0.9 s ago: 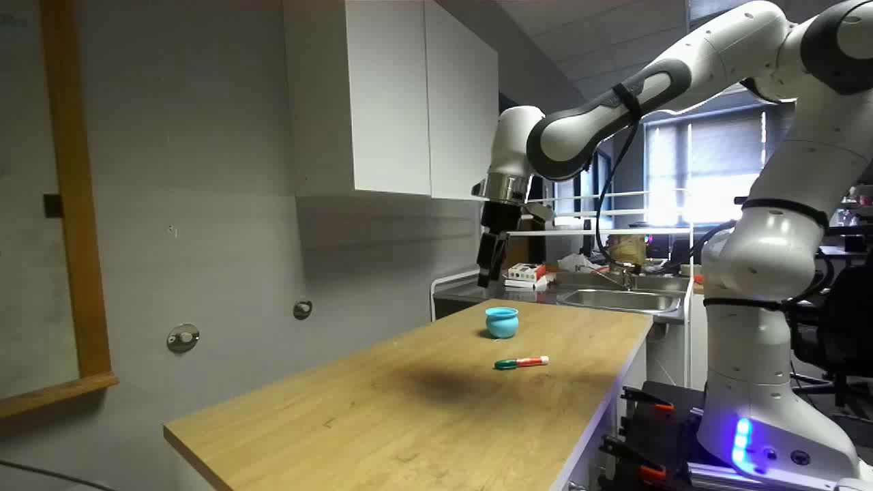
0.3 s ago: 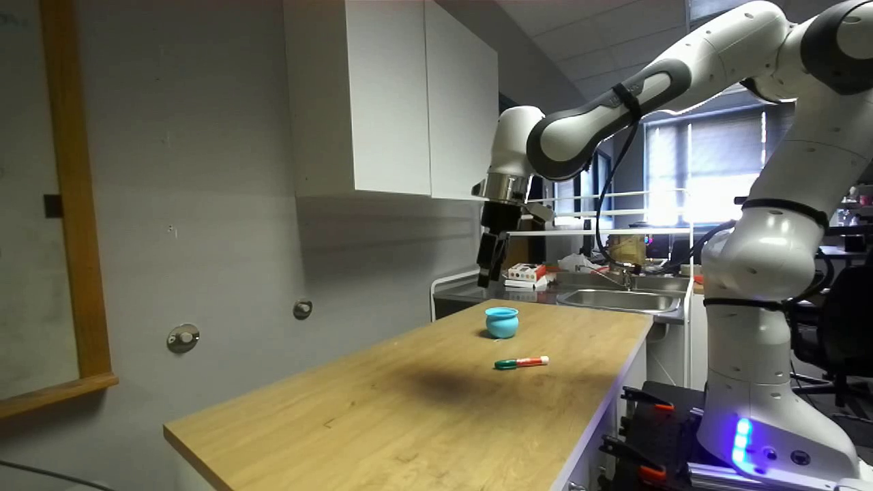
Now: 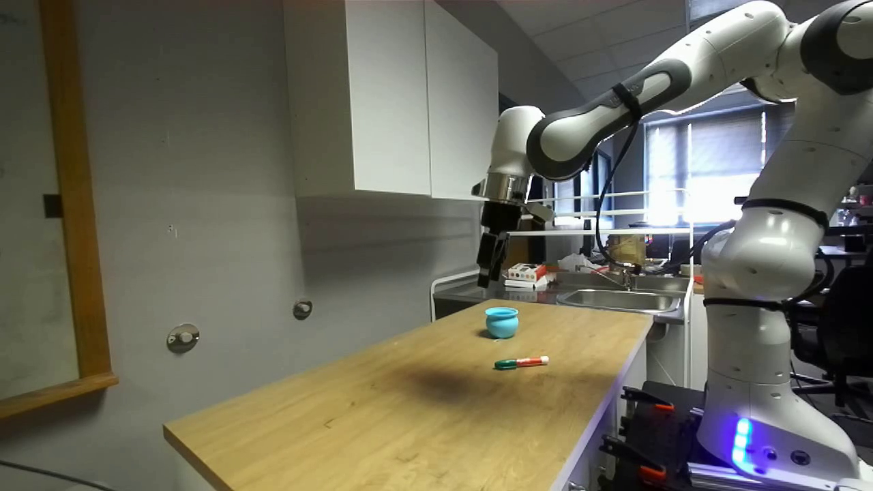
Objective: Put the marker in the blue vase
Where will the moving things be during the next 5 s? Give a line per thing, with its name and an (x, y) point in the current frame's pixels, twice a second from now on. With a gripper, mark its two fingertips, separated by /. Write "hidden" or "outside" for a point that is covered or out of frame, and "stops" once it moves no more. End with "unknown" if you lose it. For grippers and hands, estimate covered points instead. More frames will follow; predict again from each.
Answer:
marker with green cap: (521, 363) (521, 363) (521, 363) (521, 363) (520, 362) (519, 360) (517, 359) (515, 355) (502, 336) (481, 301) (467, 264)
gripper: (492, 277)/(482, 283) (500, 282)/(490, 288) (519, 295)/(514, 302) (530, 319)/(532, 326) (529, 339)/(533, 347) (516, 352)/(521, 360) (511, 353)/(513, 358) (510, 352)/(510, 354) (502, 341)/(503, 343) (476, 296)/(475, 298) (468, 264)/(465, 265)

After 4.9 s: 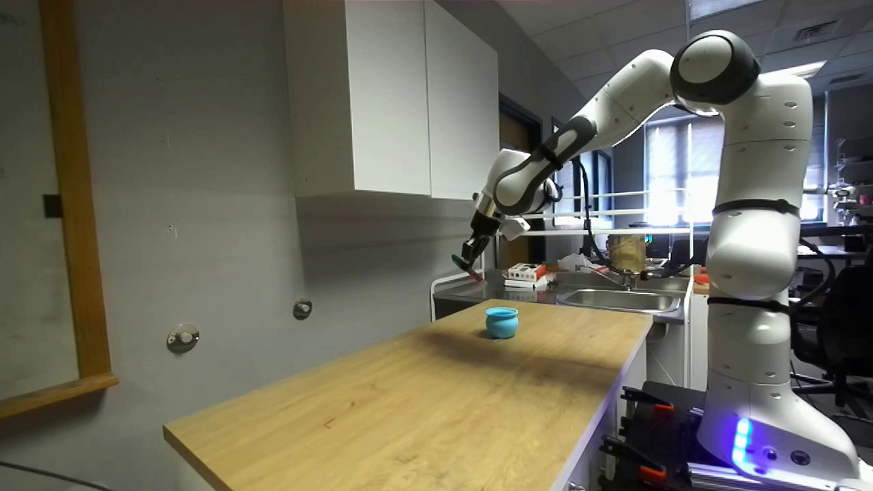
marker with green cap: (467, 267) (476, 250) (495, 257) (495, 270) (489, 286) (484, 294) (482, 299) (483, 299) (485, 300) (489, 303) (498, 315)
gripper: (468, 267)/(464, 269) (477, 244)/(473, 245) (497, 252)/(492, 253) (494, 266)/(489, 267) (488, 279)/(483, 280) (484, 291)/(479, 293) (483, 295)/(477, 296) (485, 295)/(479, 296) (486, 298)/(481, 299) (492, 301)/(486, 302) (499, 304)/(486, 306)

